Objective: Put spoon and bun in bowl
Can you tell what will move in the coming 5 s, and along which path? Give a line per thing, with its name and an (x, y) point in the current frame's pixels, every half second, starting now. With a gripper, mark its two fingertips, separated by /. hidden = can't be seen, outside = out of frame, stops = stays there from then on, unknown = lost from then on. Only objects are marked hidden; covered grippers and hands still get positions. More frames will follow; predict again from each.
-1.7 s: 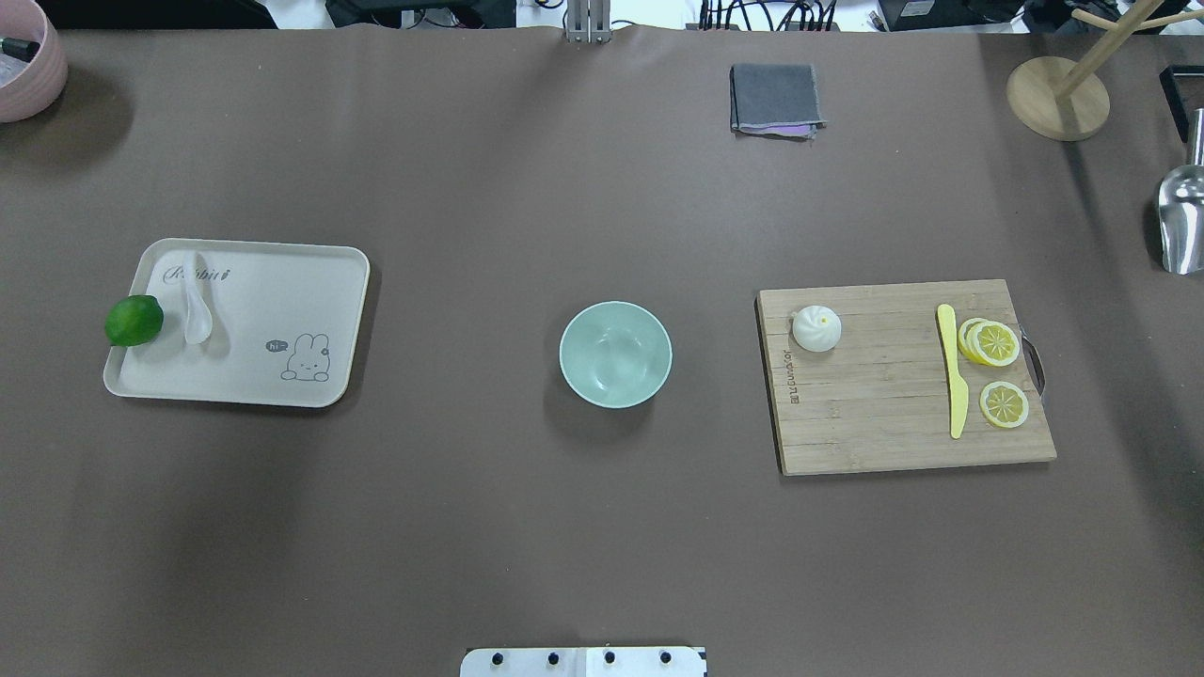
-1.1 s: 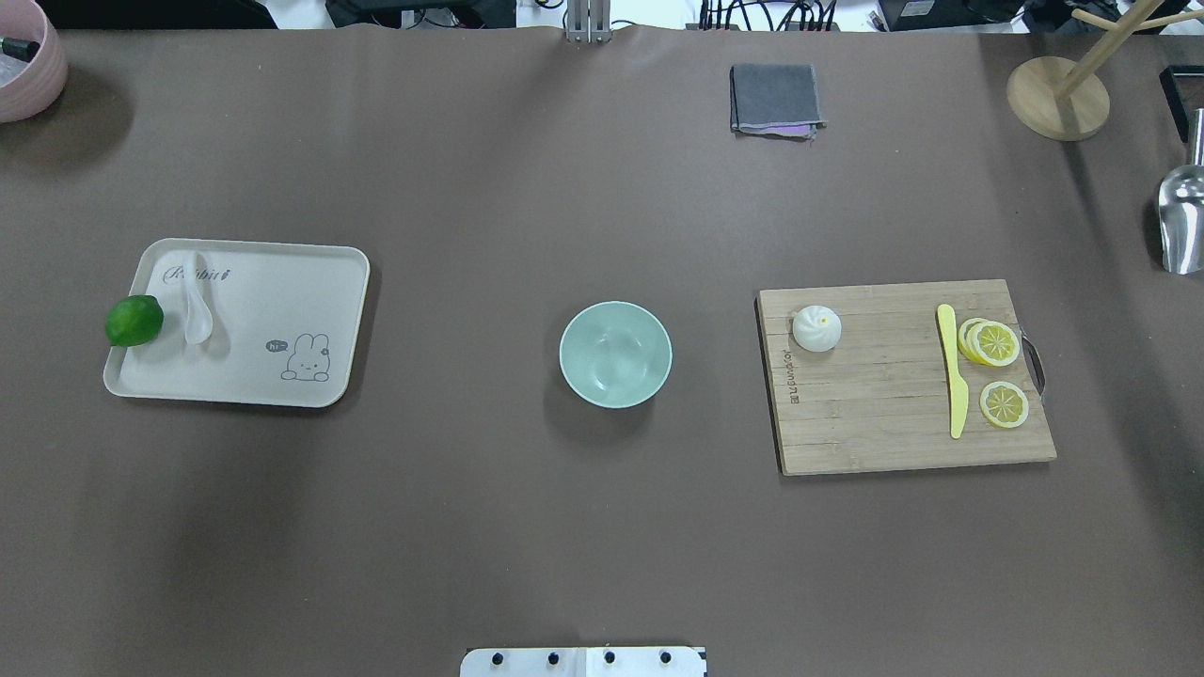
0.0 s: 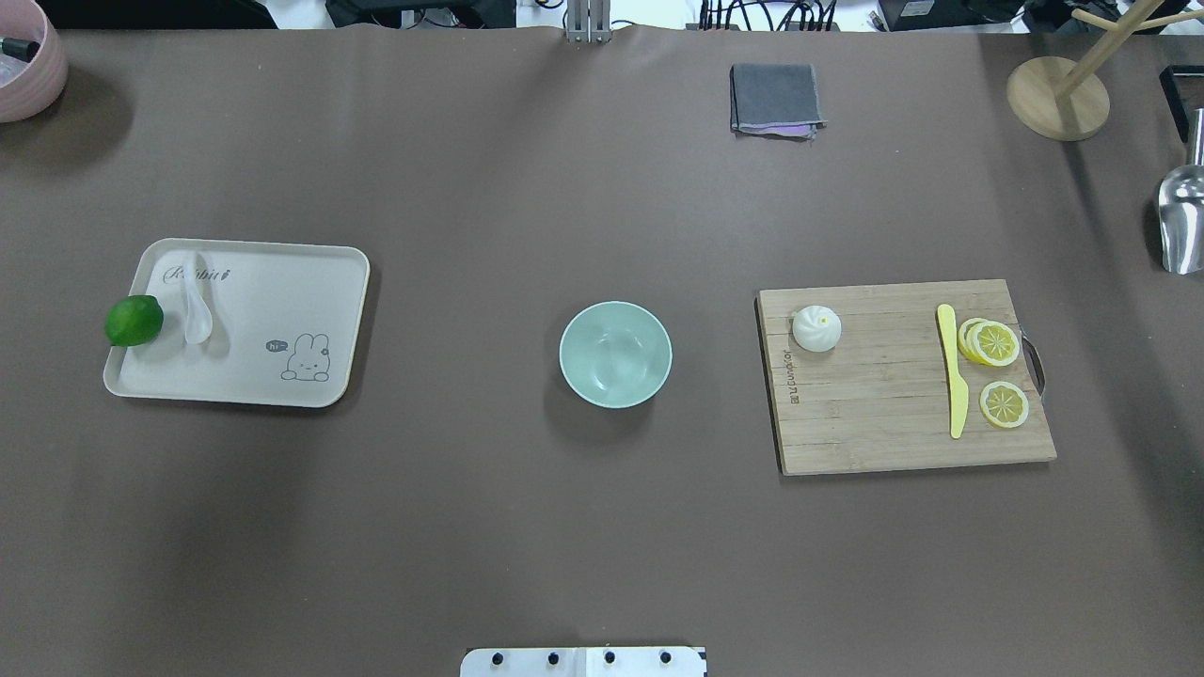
white ceramic spoon: (196, 301) (196, 301) (196, 301) (196, 301) (196, 301) (196, 301) (196, 301) (196, 301) (196, 302) (191, 306) (234, 290)
robot's left gripper: outside outside outside (62, 222)/(137, 210) (138, 242)/(206, 226) (153, 258)/(215, 245) (158, 267)/(214, 256) (163, 277)/(208, 267) (170, 284)/(207, 276) (179, 285)/(195, 281) (223, 265)/(227, 264)
robot's right gripper: outside outside (1200, 222)/outside (1122, 235)/(1183, 226) (1061, 254)/(1120, 241) (967, 270)/(1028, 260) (912, 283)/(975, 274) (890, 282)/(953, 274) (878, 285)/(941, 278) (864, 288)/(928, 281) (834, 292)/(898, 286)

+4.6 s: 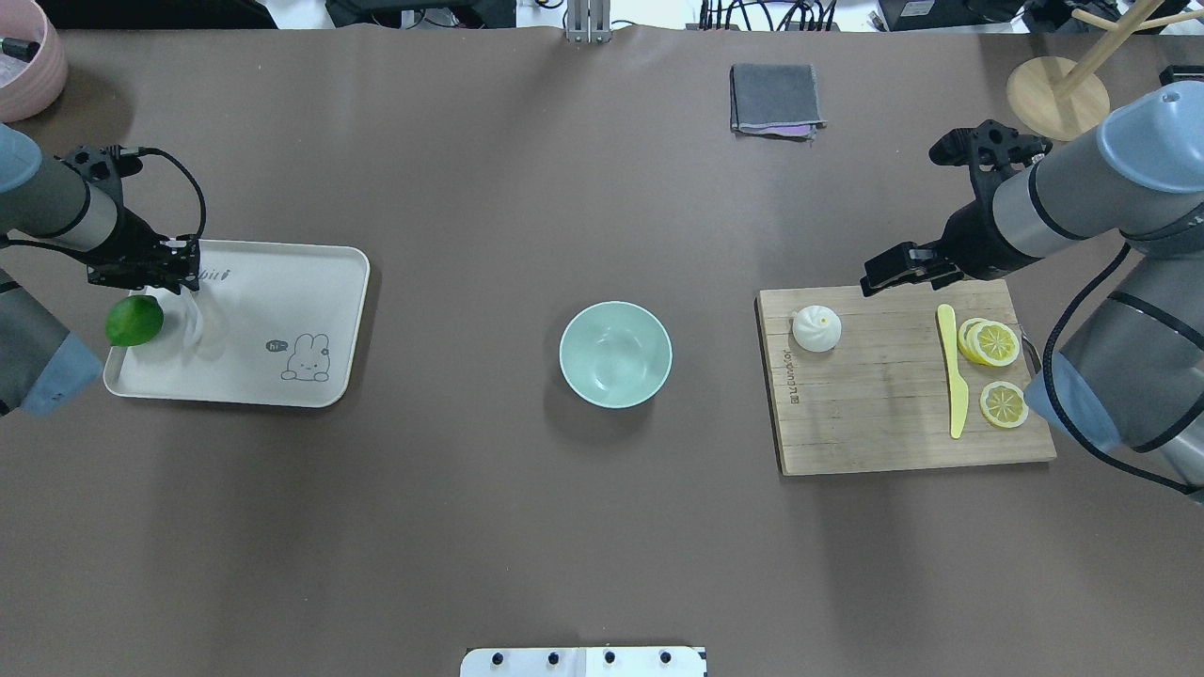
white ceramic spoon: (190, 307) (241, 287) (384, 301) (508, 318) (591, 329) (610, 329) (613, 344) stops
white steamed bun: (815, 327) (815, 327) (815, 327) (815, 327) (815, 327) (806, 326) (771, 305) (717, 323) (663, 341) (633, 349) (633, 342)
robot's left gripper: (184, 283)/(195, 280) (234, 262)/(239, 261) (387, 270)/(392, 268) (509, 282)/(514, 279) (571, 294)/(576, 291) (590, 293)/(595, 291) (574, 304)/(621, 282) (479, 275)/(544, 243) (292, 241)/(358, 215) (261, 236)/(326, 211) (193, 215)/(259, 186)
robot's right gripper: (862, 288)/(926, 282) (825, 294)/(890, 288) (799, 316)/(860, 308) (799, 320)/(848, 313) (800, 324)/(839, 318) (805, 321)/(816, 319) (770, 298)/(780, 297) (713, 282)/(721, 282) (642, 315)/(651, 315) (612, 323)/(672, 324) (708, 281)/(779, 284)

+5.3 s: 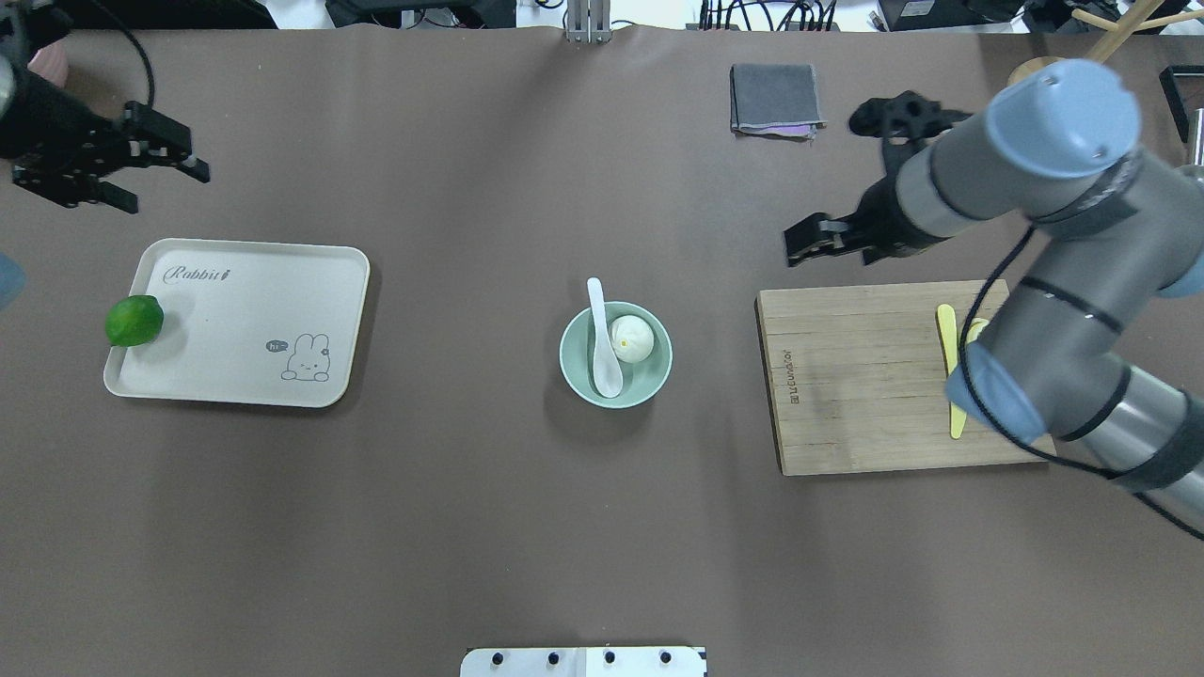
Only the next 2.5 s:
robot's left gripper: (96, 200)/(164, 179) outside outside outside stops
robot's right gripper: (846, 246)/(915, 240) (1097, 204)/(1159, 189) outside outside stops

